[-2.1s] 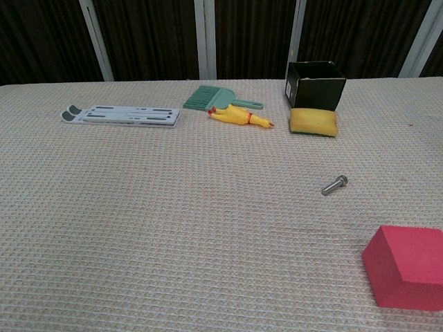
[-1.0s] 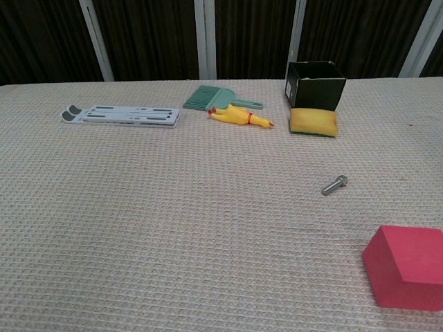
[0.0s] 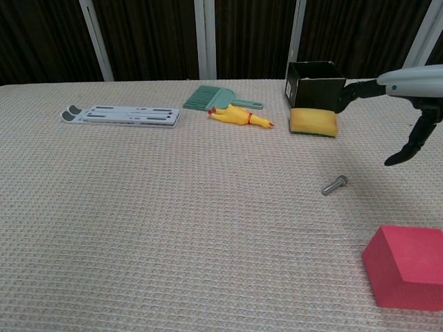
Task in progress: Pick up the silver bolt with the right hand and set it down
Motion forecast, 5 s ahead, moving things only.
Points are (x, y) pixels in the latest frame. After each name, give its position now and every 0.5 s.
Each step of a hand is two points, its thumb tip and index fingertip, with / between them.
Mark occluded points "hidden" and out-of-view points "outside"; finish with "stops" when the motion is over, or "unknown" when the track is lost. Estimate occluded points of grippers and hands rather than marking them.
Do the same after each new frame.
right robot hand: (386, 163)/(337, 111) (360, 176)/(318, 135) (349, 183)/(314, 148) (342, 186)/(315, 158) (332, 187)/(314, 165) (335, 191)/(321, 172) (335, 194)/(325, 179) (331, 196)/(323, 183) (330, 194)/(325, 184) stops

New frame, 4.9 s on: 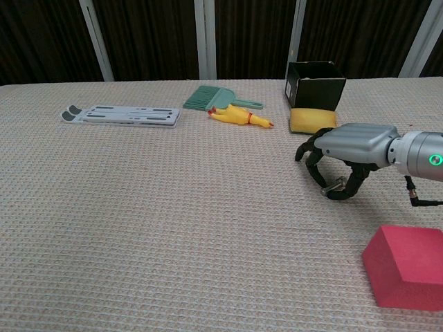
silver bolt: (334, 185) (334, 184) (334, 184) (335, 180) (338, 175) (333, 165) (334, 149) (343, 153) (347, 154) (348, 159) (350, 160)
right robot hand: (329, 195)/(325, 187) (328, 194)/(323, 186) (327, 193)/(323, 184) (328, 186)/(325, 176) (331, 177)/(330, 168) (327, 165)/(328, 156) (328, 146)/(331, 137) (338, 147)/(342, 140) (342, 149)/(346, 141) (343, 154)/(347, 147) (345, 157)/(349, 149)

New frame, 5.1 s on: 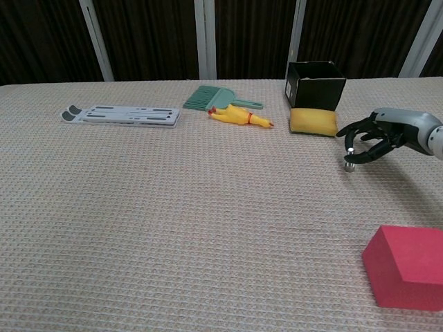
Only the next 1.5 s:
right robot hand: (345, 158)/(350, 149) (351, 152)/(342, 137) (367, 114)/(352, 86) outside

